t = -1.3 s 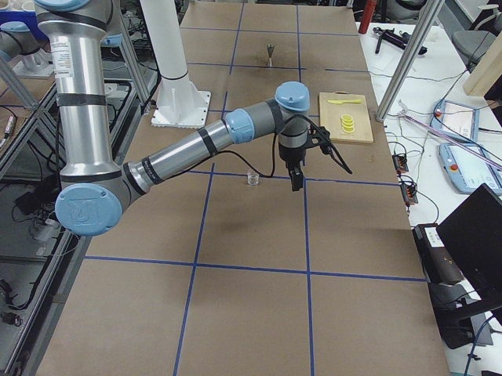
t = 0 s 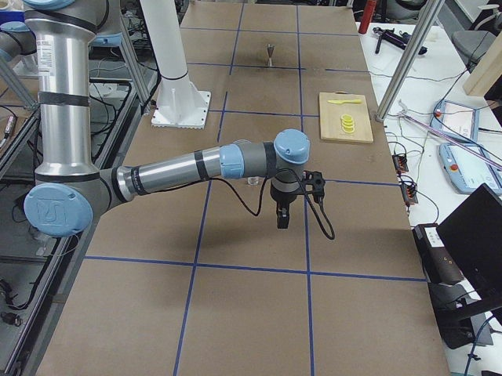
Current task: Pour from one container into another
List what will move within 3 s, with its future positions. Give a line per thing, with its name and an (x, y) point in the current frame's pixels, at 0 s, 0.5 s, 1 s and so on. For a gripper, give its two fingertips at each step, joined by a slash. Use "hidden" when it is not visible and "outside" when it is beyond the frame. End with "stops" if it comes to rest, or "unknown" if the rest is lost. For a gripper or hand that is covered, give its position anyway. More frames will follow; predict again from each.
robot's right gripper: (280, 201)/(281, 226) (272, 209)/(271, 235) (269, 227)/(266, 254) (273, 241)/(271, 269) (276, 239)/(273, 268) stops

